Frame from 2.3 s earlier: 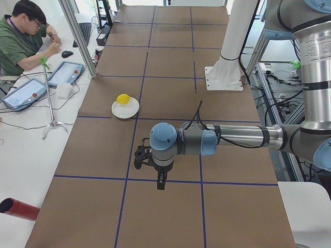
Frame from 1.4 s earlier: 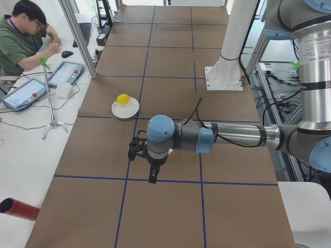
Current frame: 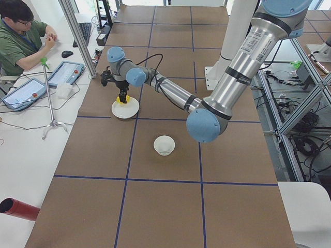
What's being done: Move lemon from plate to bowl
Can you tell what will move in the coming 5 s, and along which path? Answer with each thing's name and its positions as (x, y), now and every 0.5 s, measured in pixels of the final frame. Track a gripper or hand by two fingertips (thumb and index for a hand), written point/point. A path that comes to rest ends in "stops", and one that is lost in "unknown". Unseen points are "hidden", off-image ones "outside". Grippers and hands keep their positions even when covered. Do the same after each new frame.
yellow lemon: (123, 99) (123, 99) (123, 99) (123, 99) (123, 99) (119, 95) (120, 97) (121, 100) (136, 113) (151, 128) (165, 140)
black robot gripper: (123, 103)/(125, 96) (125, 99)/(125, 93) (124, 100)/(124, 94) (122, 102)/(123, 96) (124, 104)/(124, 98) (120, 100)/(120, 94) (120, 102)/(121, 96) (120, 106)/(122, 99) (135, 120)/(136, 112) (152, 135)/(153, 127) (167, 148)/(167, 139)
hand on the left: (50, 36)/(53, 35) (35, 21)/(38, 20) stops
hand on the right: (49, 35)/(53, 39) (35, 21)/(33, 20) (34, 20)/(31, 19) stops

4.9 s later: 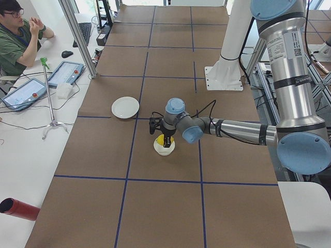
yellow lemon: (165, 140) (165, 143) (165, 146) (166, 147) (167, 148) (167, 148) hidden hidden hidden hidden hidden
black robot gripper: (167, 147)/(167, 139) (167, 149)/(167, 141) (167, 151)/(167, 143) (164, 150)/(165, 141) (160, 155)/(162, 146) (157, 170)/(159, 160) (158, 178)/(159, 167) (161, 180)/(163, 169) stops

